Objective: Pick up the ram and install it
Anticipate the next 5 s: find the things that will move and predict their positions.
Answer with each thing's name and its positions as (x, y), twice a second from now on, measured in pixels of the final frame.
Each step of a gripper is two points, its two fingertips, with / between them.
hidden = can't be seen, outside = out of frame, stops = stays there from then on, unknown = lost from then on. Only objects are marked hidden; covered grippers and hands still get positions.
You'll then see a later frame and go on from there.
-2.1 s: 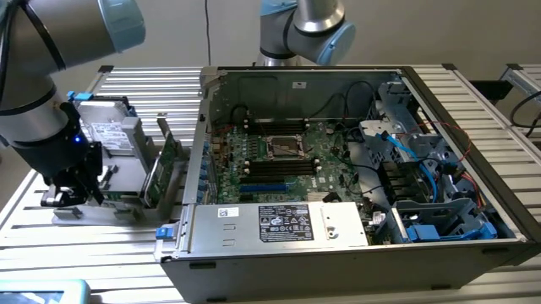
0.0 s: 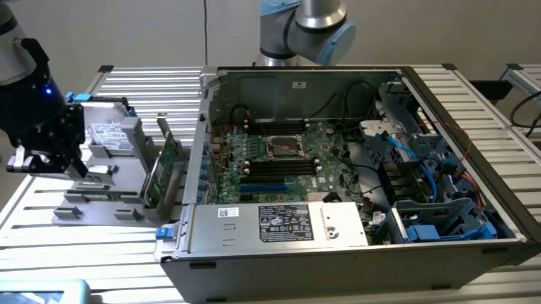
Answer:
green RAM stick: (71, 176) (72, 169) (73, 163) (72, 154) (75, 146) (79, 138) (86, 129) (95, 122) (111, 119) (127, 118) (145, 117)
gripper: (80, 175)/(79, 176) (83, 171)/(82, 173) (83, 163)/(82, 164) (83, 154)/(82, 156) (88, 146)/(87, 147) (94, 137)/(93, 139) (101, 128)/(100, 130) (109, 122)/(108, 124) (125, 119)/(124, 121) (142, 118)/(141, 119) (160, 117)/(159, 119)

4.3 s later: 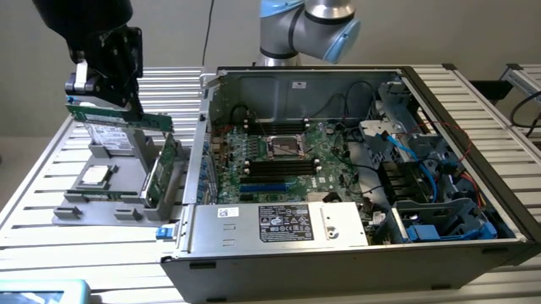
green RAM stick: (120, 118) (138, 118) (155, 117) (173, 116) (190, 116) (208, 116) (225, 116) (242, 116) (256, 115) (268, 114) (279, 112)
gripper: (135, 118)/(134, 120) (153, 117)/(152, 119) (170, 117)/(169, 119) (187, 116)/(187, 118) (205, 116)/(205, 118) (223, 116)/(222, 117) (241, 116)/(240, 118) (258, 116)/(258, 118) (274, 116)/(274, 117) (286, 115)/(286, 117) (292, 112)/(292, 114)

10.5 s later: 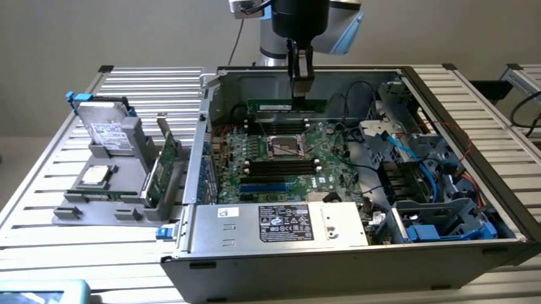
green RAM stick: (287, 106) (286, 110) (286, 113) (285, 117) (285, 120) (284, 122) (284, 125) (284, 128) (284, 131) (283, 134) (283, 136)
gripper: (298, 104)/(298, 106) (297, 108)/(297, 110) (297, 113)/(297, 114) (296, 116)/(296, 117) (295, 118)/(296, 119) (295, 120)/(295, 121) (295, 123)/(295, 125) (295, 126)/(295, 128) (294, 130)/(294, 131) (292, 133)/(293, 134) (293, 135)/(293, 136)

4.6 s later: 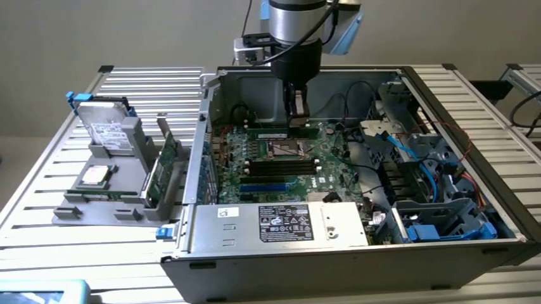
green RAM stick: (282, 134) (283, 136) (283, 138) (284, 141) (284, 143) (284, 146) (283, 148) (283, 151) (283, 153) stops
gripper: (292, 133)/(293, 134) (293, 135)/(293, 136) (293, 137)/(293, 139) (293, 140)/(293, 141) (292, 143)/(293, 145) (292, 145)/(293, 146) (292, 147)/(293, 149) (292, 150)/(293, 151) (293, 152)/(293, 153) stops

